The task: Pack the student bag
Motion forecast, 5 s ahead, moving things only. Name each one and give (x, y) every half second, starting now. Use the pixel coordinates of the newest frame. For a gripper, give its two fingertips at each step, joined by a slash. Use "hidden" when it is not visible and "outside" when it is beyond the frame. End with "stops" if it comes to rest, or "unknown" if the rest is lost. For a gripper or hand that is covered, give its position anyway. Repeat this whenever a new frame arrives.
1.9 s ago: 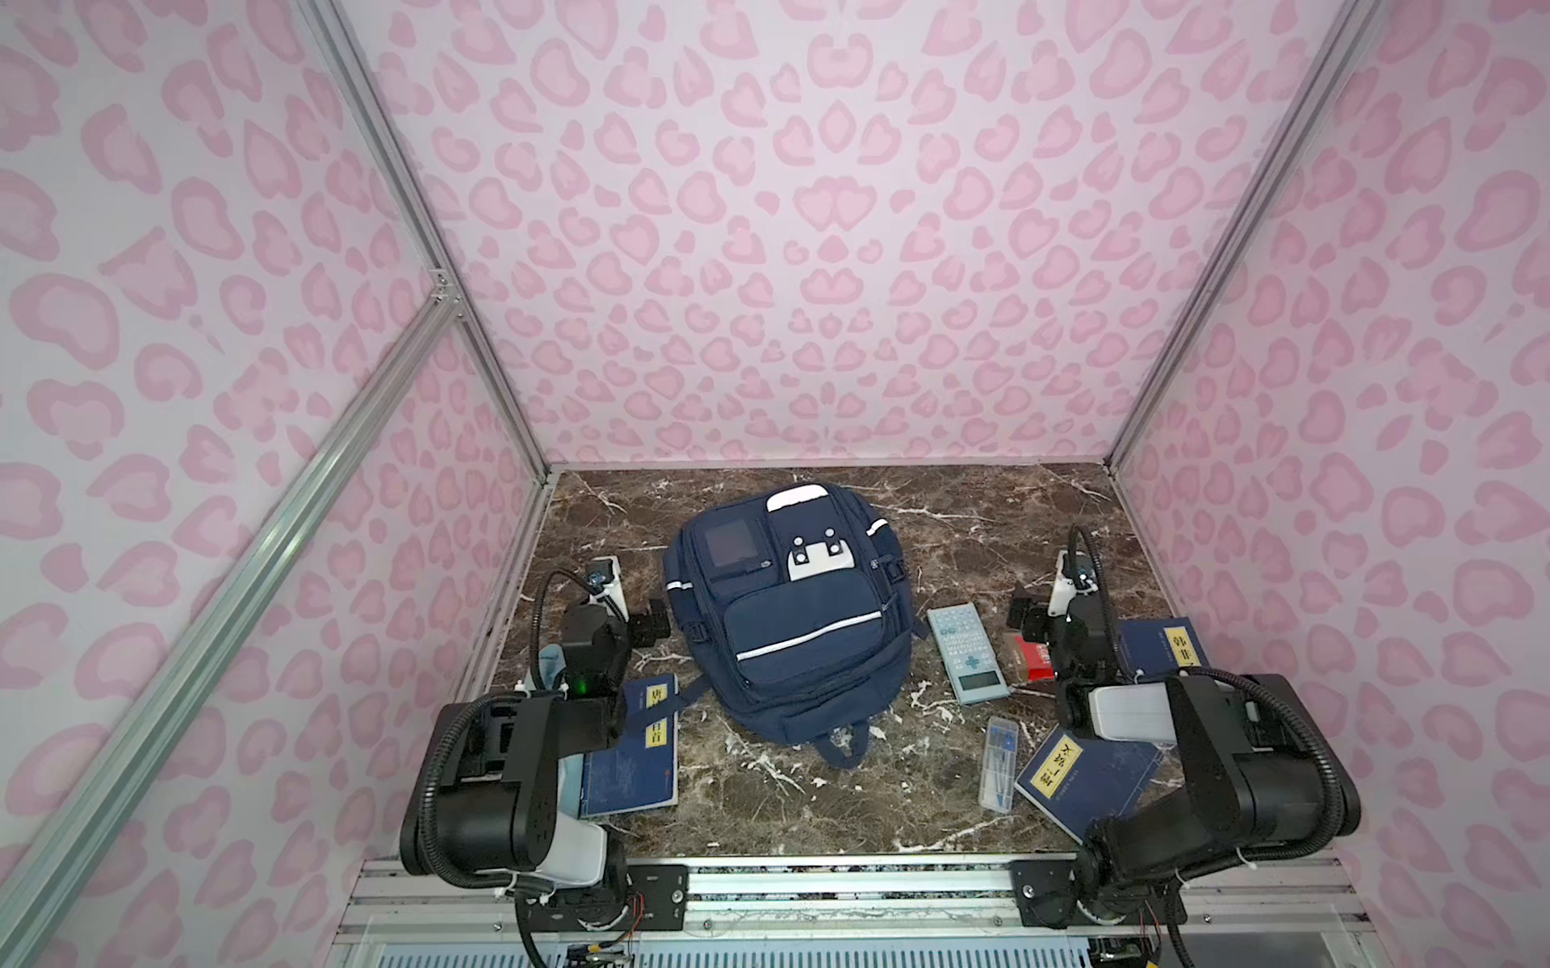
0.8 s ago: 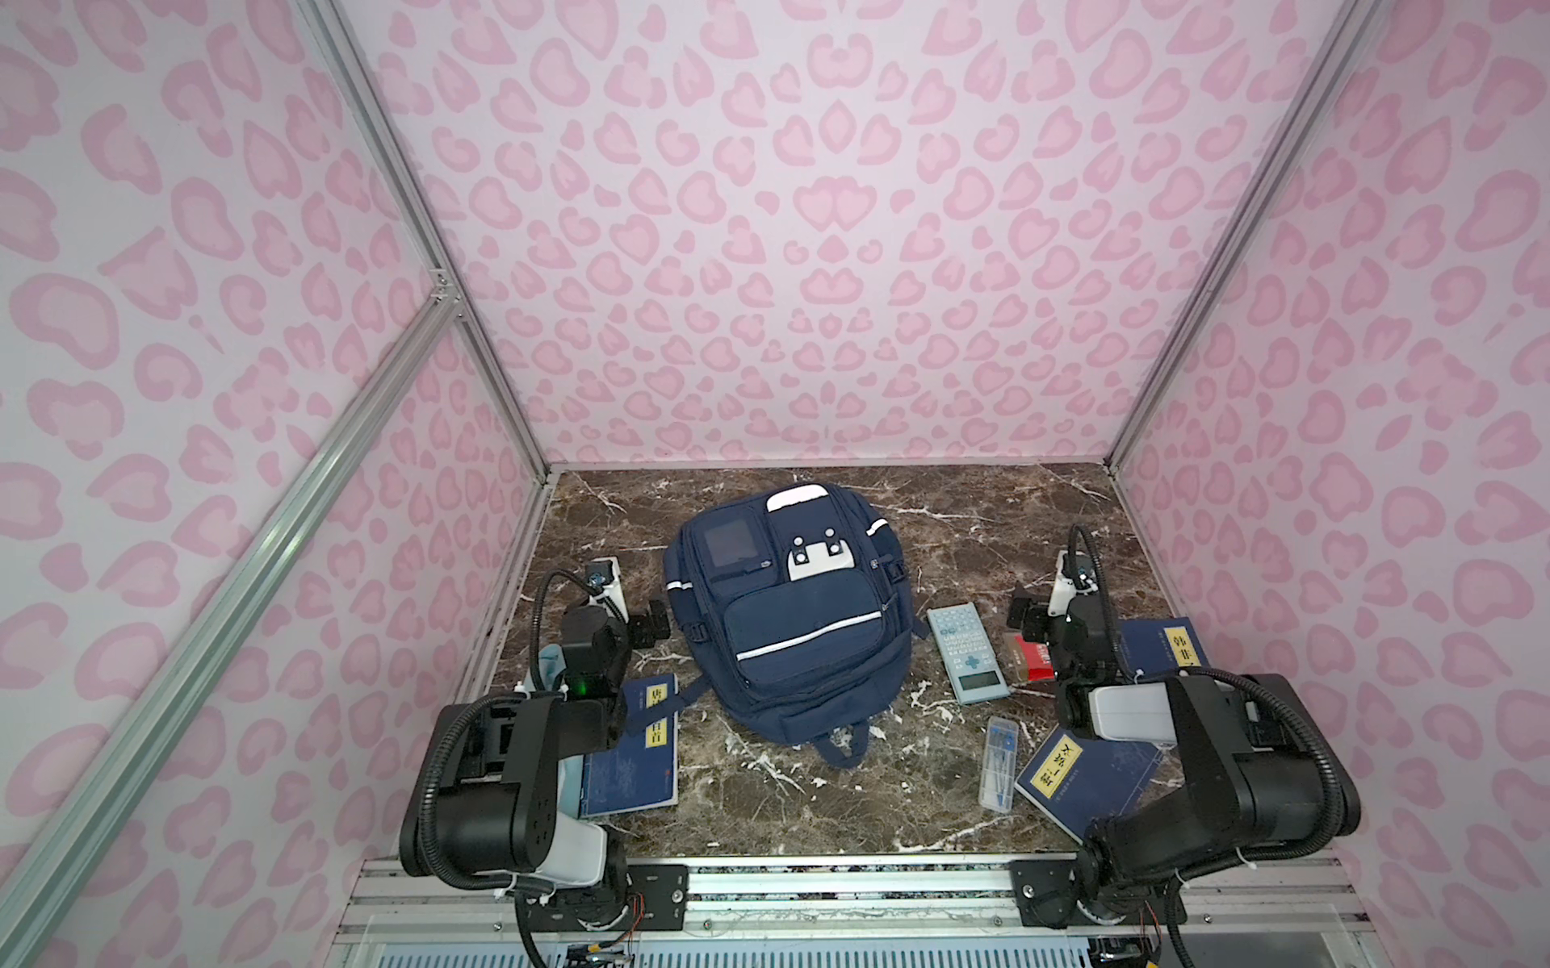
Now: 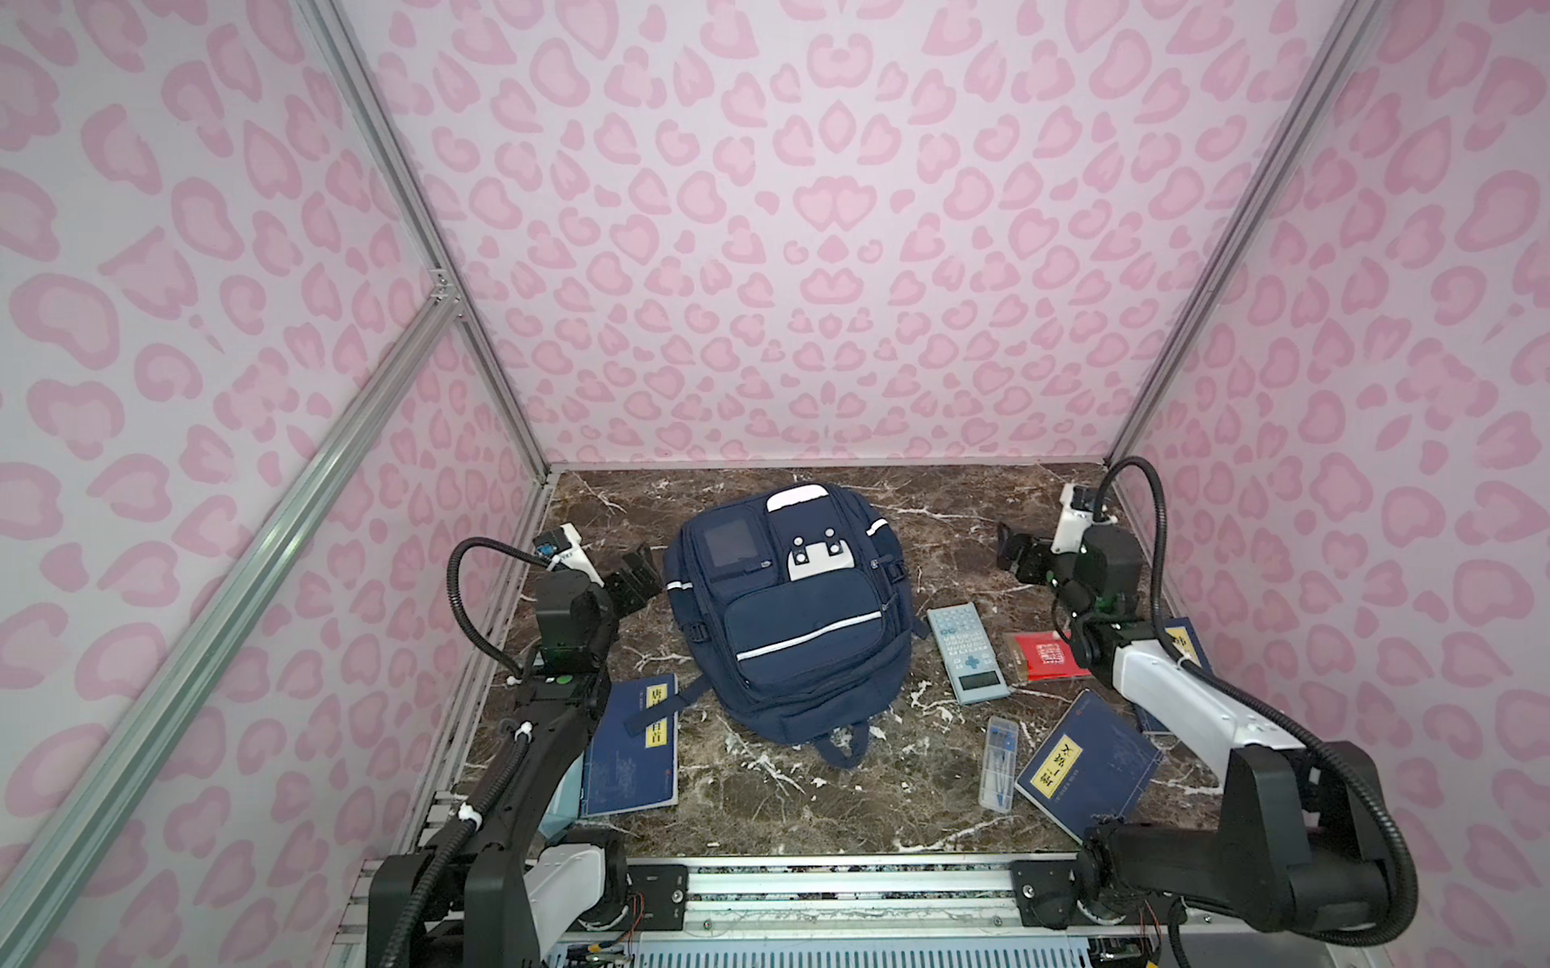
navy backpack: (790, 615) (790, 615) (814, 605) (836, 581) (848, 578) (832, 572) (811, 552) stops
robot's left gripper: (594, 568)/(645, 544) (717, 642)/(758, 626) (740, 606)/(749, 603) (775, 542)/(784, 540) (772, 589)/(805, 585) (790, 647)/(800, 645) (748, 592)/(762, 587) (726, 641)/(774, 631) (742, 671)/(785, 662) (746, 668)/(785, 660) (789, 661)/(819, 661)
robot's right gripper: (1000, 524)/(1056, 530) (876, 516)/(908, 514) (888, 553)/(896, 553) (910, 585)/(931, 584) (935, 564)/(969, 570) (932, 585)/(944, 587) (906, 609)/(936, 599) (875, 625)/(887, 584) (870, 643)/(873, 598) (868, 641)/(869, 603) (849, 620)/(849, 620)

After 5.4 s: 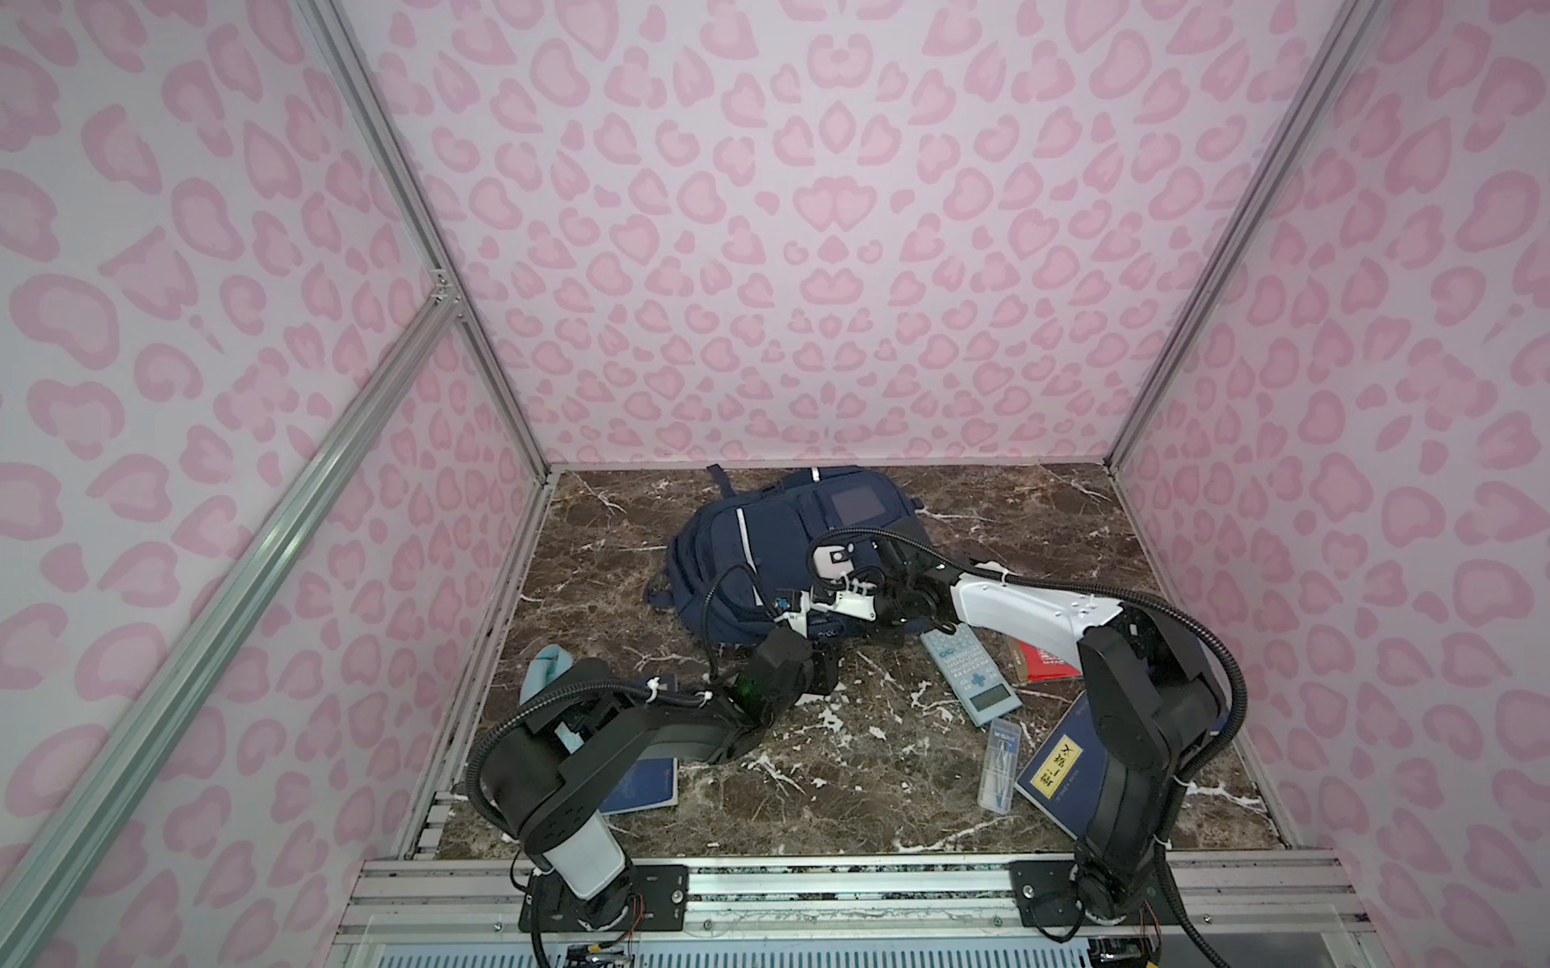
navy backpack: (794, 554) (795, 554) (796, 554) (798, 557) (805, 564) (823, 567) (819, 574) (809, 574) (796, 571) (739, 572) (729, 573)
robot's left gripper: (814, 640)/(842, 642) (836, 629)/(843, 630) (808, 636)/(810, 636) (763, 642)/(766, 642) (811, 658)/(813, 658) (762, 646)/(764, 646) (789, 662)/(791, 661) (807, 669)/(809, 669) (761, 655)/(762, 655) (798, 656)/(800, 656) (799, 667)/(801, 667)
robot's right gripper: (845, 625)/(845, 625) (849, 620)/(849, 620) (853, 617)/(853, 617) (864, 611)/(864, 610) (814, 656)/(819, 622) (839, 635)/(839, 635) (854, 629)/(867, 589) (825, 658)/(825, 656) (864, 620)/(864, 619) (847, 645)/(865, 594) (801, 653)/(802, 635)

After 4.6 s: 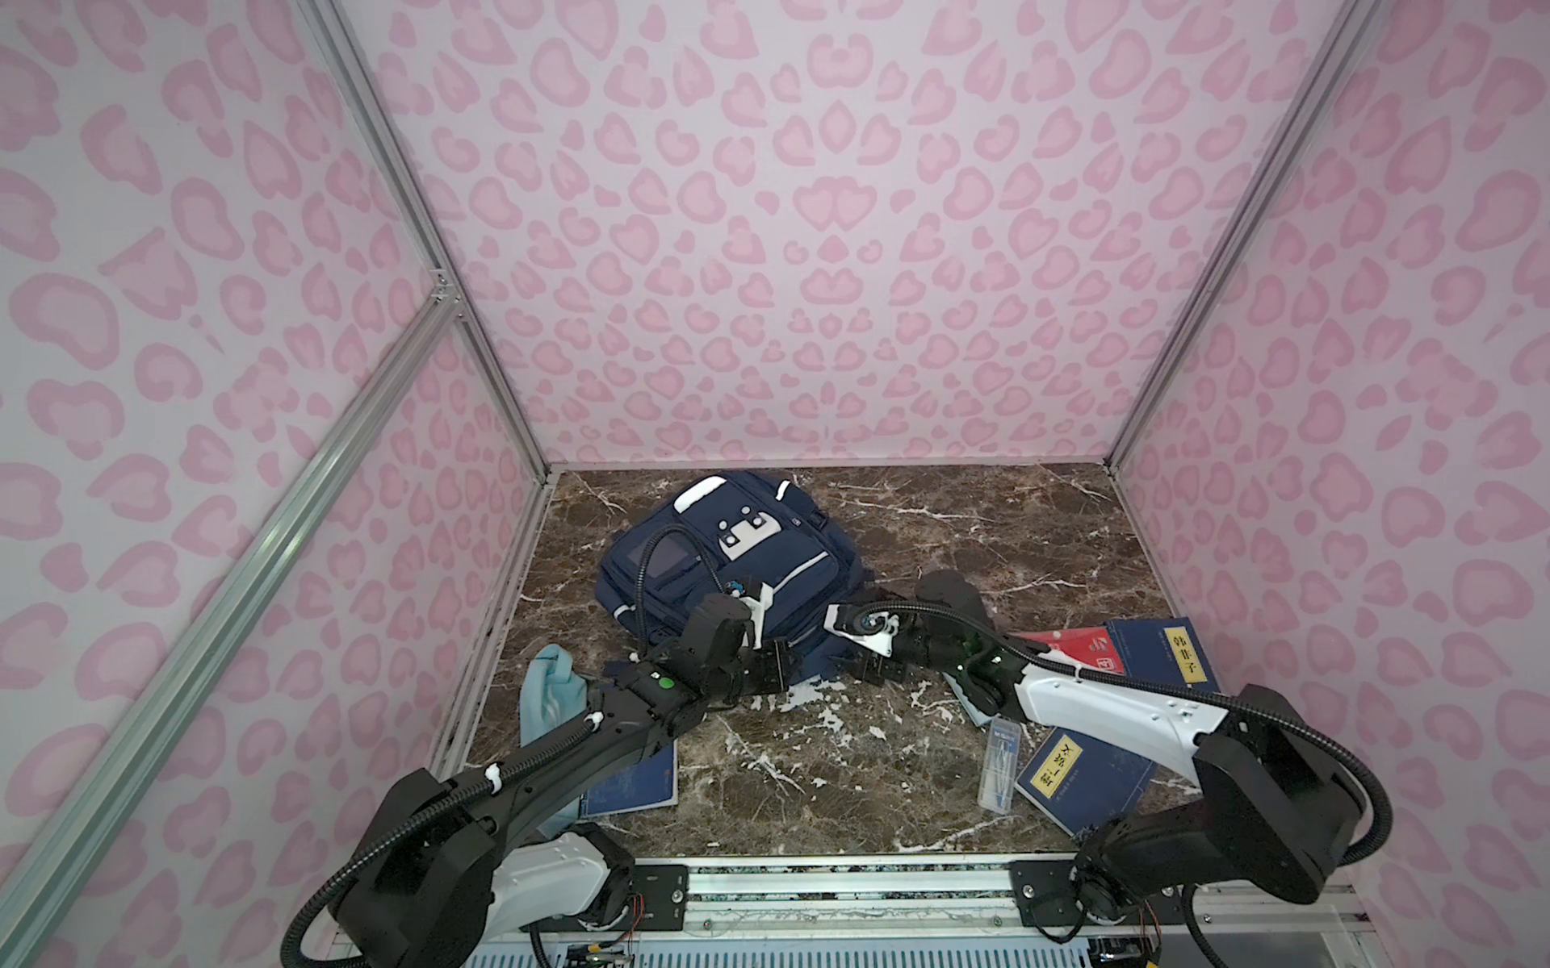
navy backpack: (731, 571) (730, 573) (753, 571) (770, 569) (782, 566) stops
robot's left gripper: (800, 658)/(802, 658) (798, 667)/(800, 666) (750, 656)/(752, 656) (755, 645)/(757, 645) (748, 652)/(750, 652) (705, 633)/(739, 625) (633, 700)/(680, 665) (617, 712)/(661, 671) (618, 698)/(659, 662) (585, 724)/(631, 685) (607, 719)/(642, 684)
robot's right gripper: (831, 655)/(844, 604) (803, 646)/(803, 646) (850, 619)/(850, 619) (837, 640)/(847, 599) (815, 646)/(816, 645) (798, 651)/(805, 634) (768, 636)/(815, 600) (715, 714)/(760, 683) (673, 717)/(700, 705) stops

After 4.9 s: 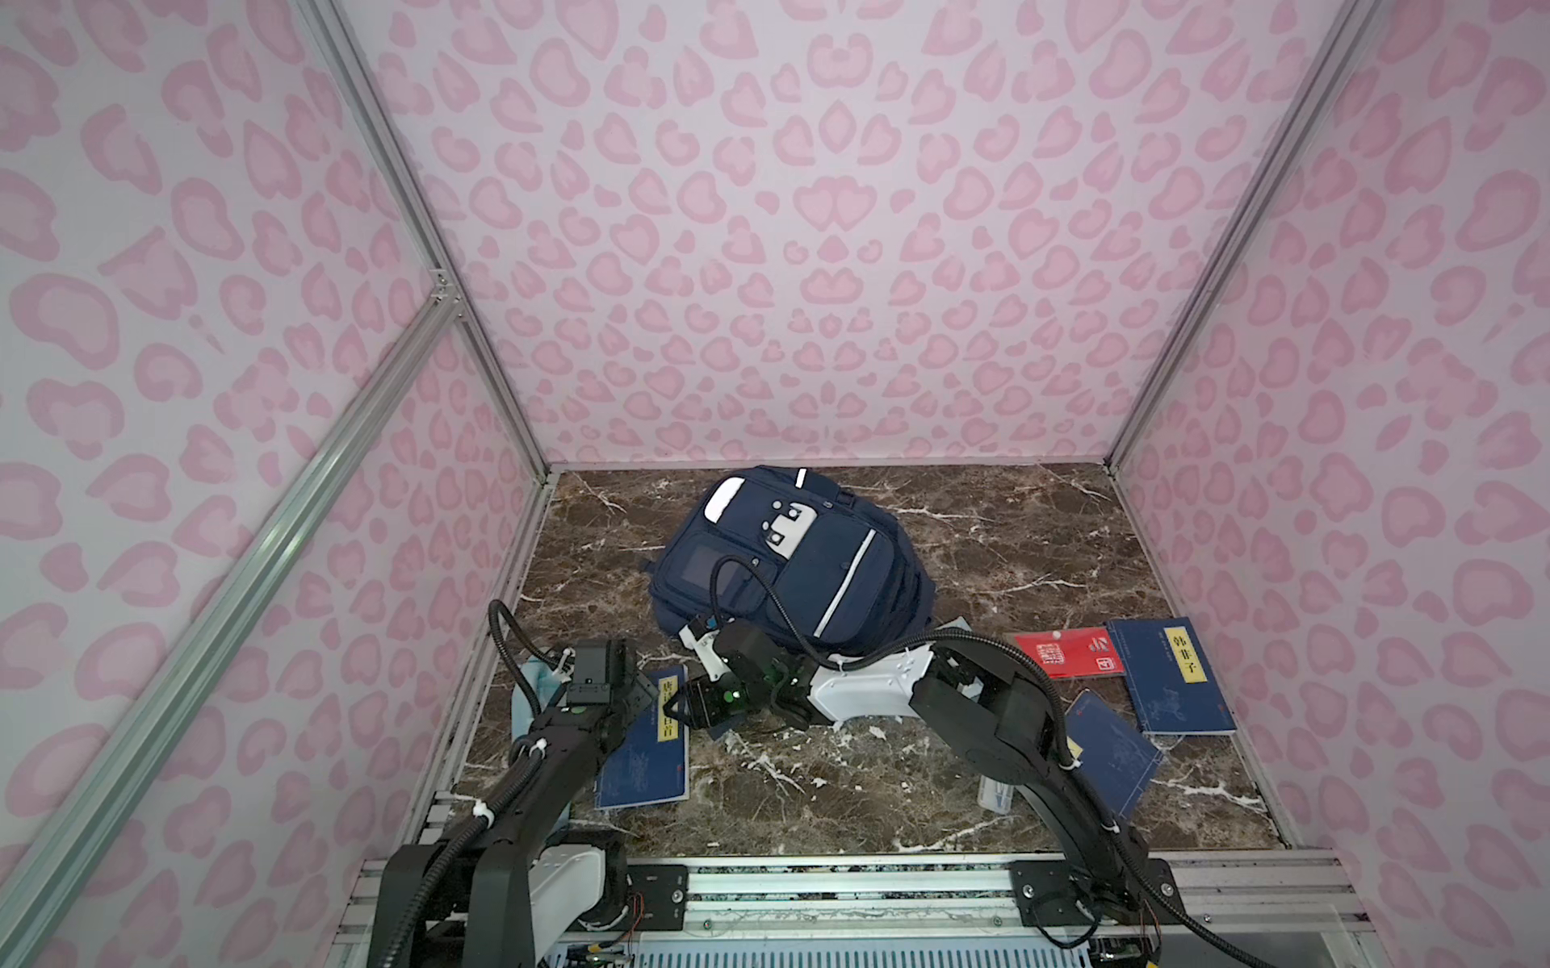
blue book with yellow label: (642, 738) (661, 736) (669, 736) (671, 736) (688, 725) (713, 708) (734, 683) (742, 680) (749, 676) (813, 650) (891, 619)
robot's left gripper: (601, 719)/(639, 682) (618, 719)/(652, 685) (620, 721)/(653, 687) (623, 723)/(656, 689) (624, 720)/(656, 688) (647, 693)/(681, 667) (697, 656)/(714, 651) (719, 670)/(738, 665) (741, 657)/(744, 657) (769, 636)/(771, 637) (760, 606)/(793, 610)
robot's right gripper: (667, 713)/(687, 705) (694, 704)/(712, 699) (698, 702)/(705, 701) (695, 703)/(716, 699) (698, 697)/(698, 697) (720, 672)/(721, 672) (734, 641)/(735, 641) (761, 630)/(762, 630) (773, 641)/(781, 641) (787, 652)/(794, 641) (841, 628)/(842, 627)

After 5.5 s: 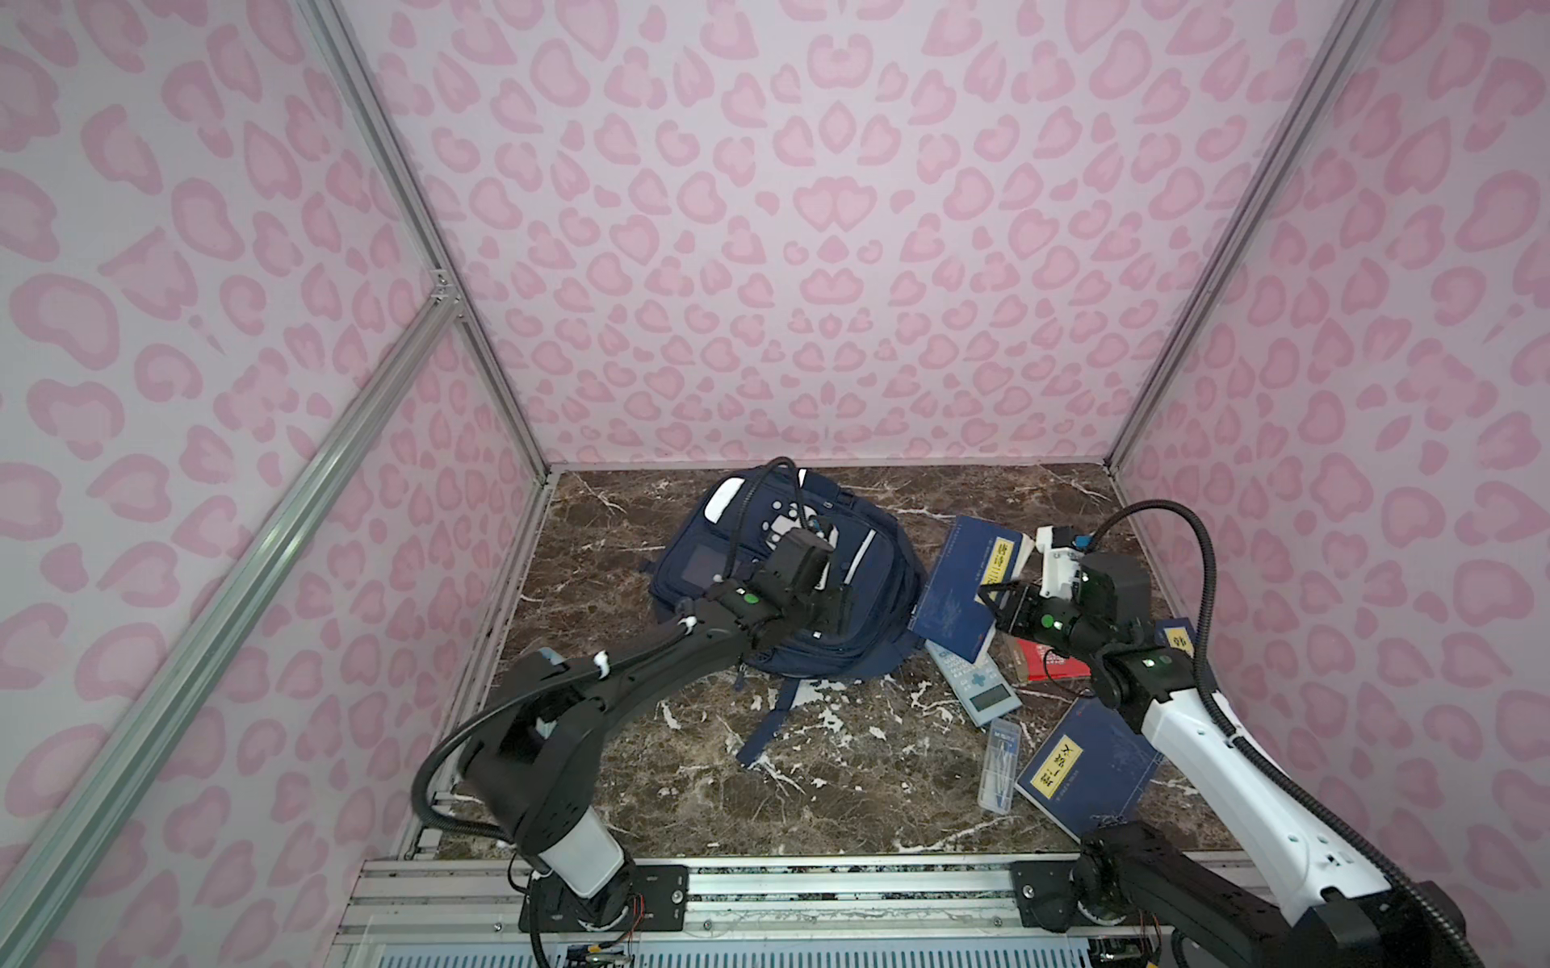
navy backpack: (792, 569) (788, 571) (792, 581) (804, 597) (800, 606) (780, 611) (761, 616) stops
blue book with yellow label: (969, 588) (971, 600) (909, 611) (852, 620) hidden hidden hidden hidden hidden hidden hidden
blue book with yellow label: (1087, 767) (1087, 767) (1087, 767) (1087, 767) (1087, 767) (1087, 767) (1087, 767) (1087, 767) (1087, 767) (1060, 745) (1022, 719)
light blue calculator: (971, 670) (971, 670) (971, 670) (971, 670) (971, 670) (971, 670) (971, 670) (971, 670) (971, 670) (962, 663) (937, 646)
clear plastic pen case: (998, 762) (998, 762) (998, 762) (998, 762) (998, 762) (998, 762) (998, 762) (998, 762) (998, 762) (978, 759) (952, 760)
robot's left gripper: (811, 589)/(853, 600) (854, 591)/(870, 599) (835, 549)/(837, 550) (829, 547)/(832, 547) (813, 568)/(815, 568) (801, 610)/(803, 611) (788, 619)/(845, 631) (852, 623)/(904, 637) (877, 608)/(930, 628) (916, 630)/(963, 641) (948, 678)/(980, 687)
robot's right gripper: (978, 589)/(981, 589) (1012, 606)/(1014, 607) (913, 610)/(914, 611) (817, 585)/(818, 586) (783, 585)/(803, 603) (838, 636)/(866, 645) (974, 640)/(1027, 671) (1069, 698)/(1114, 756) (1095, 732)/(1139, 794) (1058, 709)/(1104, 756) (1042, 698)/(1065, 717)

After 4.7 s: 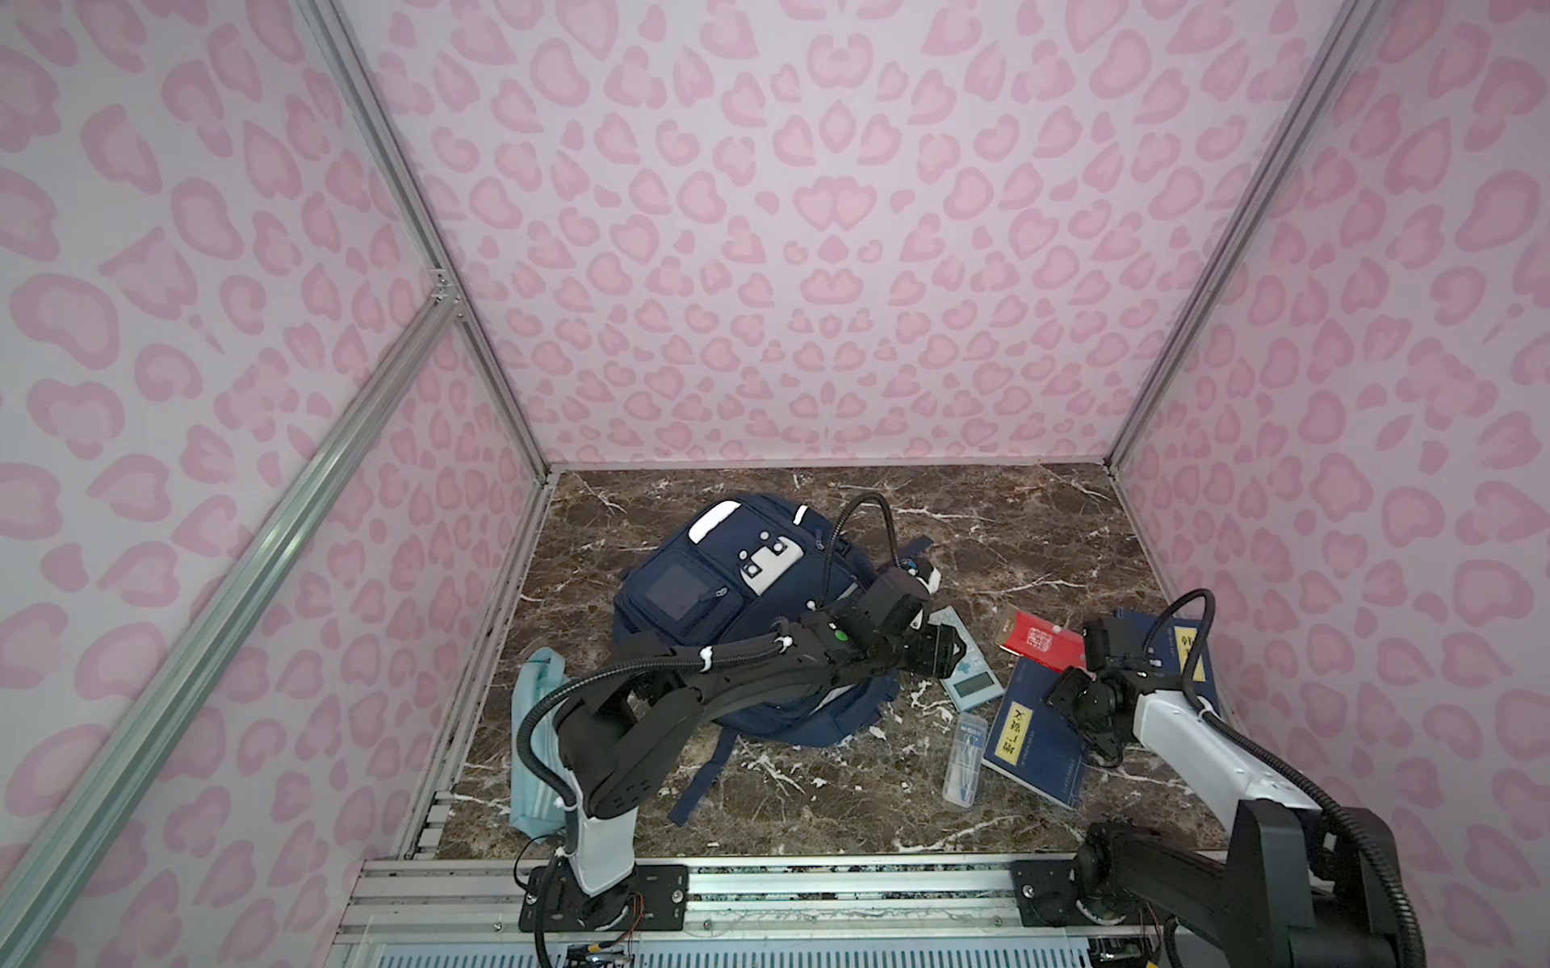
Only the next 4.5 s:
blue book with yellow label: (1041, 731) (1020, 719) (1019, 720) (1024, 724) (1025, 726) (1018, 718) (993, 682) (979, 630) (973, 625) (967, 620)
light blue calculator: (957, 658) (933, 645) stops
clear plastic pen case: (964, 757) (949, 762) (945, 765) (945, 765) (945, 765) (940, 765) (931, 765) stops
robot's left gripper: (930, 642)/(968, 650) (956, 696)/(985, 704) (970, 700)/(999, 707) (991, 704)/(992, 704) (982, 704)/(1012, 711) (1003, 705)/(1004, 705) (980, 659)/(982, 659) (945, 621)/(947, 621) (929, 615)/(945, 616) (811, 612)/(849, 624)
robot's right gripper: (1049, 704)/(1086, 737) (1038, 704)/(1058, 719) (1035, 698)/(1062, 720) (1044, 704)/(1070, 725) (1044, 704)/(1069, 727) (1049, 703)/(1074, 725) (1036, 657)/(1076, 694) (996, 626)/(1016, 634) (992, 627)/(994, 627) (980, 619)/(981, 619)

